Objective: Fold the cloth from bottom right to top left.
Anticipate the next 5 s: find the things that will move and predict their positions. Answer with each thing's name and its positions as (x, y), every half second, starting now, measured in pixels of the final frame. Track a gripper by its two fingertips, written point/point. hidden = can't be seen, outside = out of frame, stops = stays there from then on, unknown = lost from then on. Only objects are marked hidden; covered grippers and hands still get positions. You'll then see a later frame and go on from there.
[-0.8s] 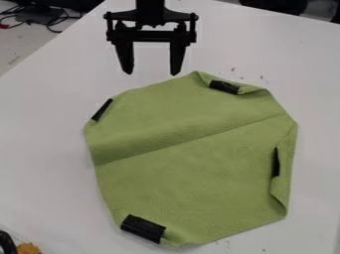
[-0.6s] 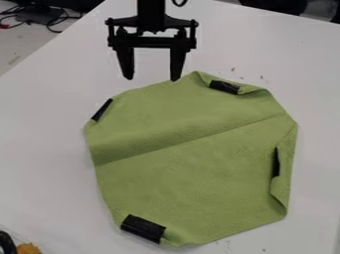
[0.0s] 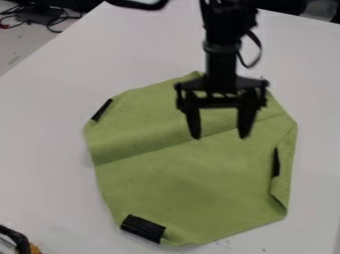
green cloth: (190, 158) (190, 158) (191, 159) (192, 159) (192, 160) (188, 159) (175, 151) (157, 141) (140, 136) (131, 135) (128, 136)
black robot gripper: (197, 138)/(243, 138) (243, 175)/(290, 178) (255, 178)/(290, 181) (267, 181)/(291, 184) (278, 185)/(291, 187) (272, 169)/(284, 170) (236, 134)/(248, 133) (170, 111)/(182, 110) (110, 105)/(121, 105) (84, 108)/(98, 107) (74, 108)/(99, 104)

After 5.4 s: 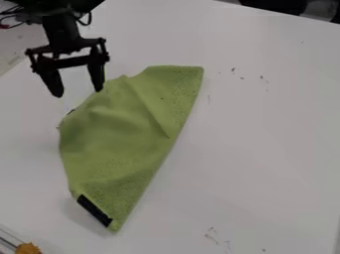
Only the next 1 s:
black robot gripper: (59, 97)/(99, 91) (86, 89)/(127, 89) (144, 107)/(186, 107)

